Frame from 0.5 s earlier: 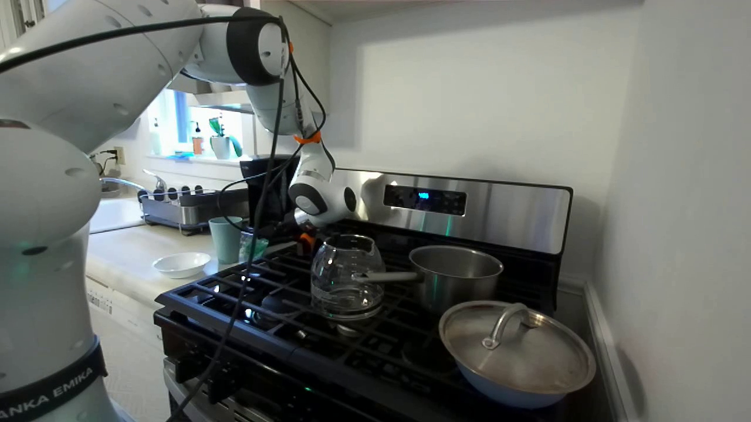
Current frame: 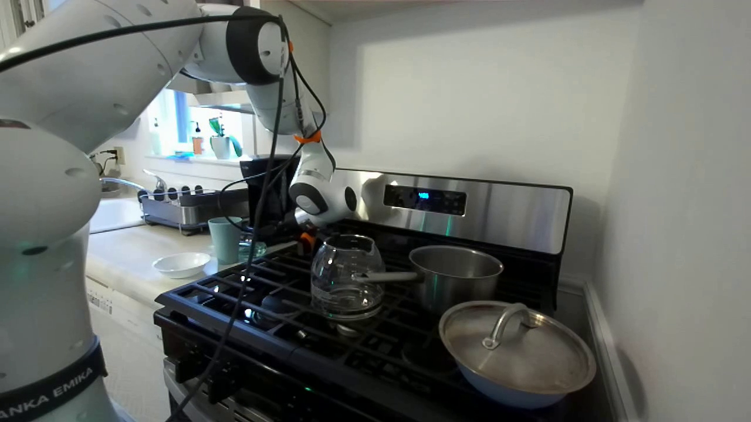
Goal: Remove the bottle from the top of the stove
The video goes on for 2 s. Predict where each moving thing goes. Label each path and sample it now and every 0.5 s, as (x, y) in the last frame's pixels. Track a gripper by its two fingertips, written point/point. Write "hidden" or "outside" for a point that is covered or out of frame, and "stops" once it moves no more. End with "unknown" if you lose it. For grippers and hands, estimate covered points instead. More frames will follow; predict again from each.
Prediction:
gripper: (278, 231)/(258, 237) (291, 215)/(271, 221) (297, 202)/(276, 206) stops

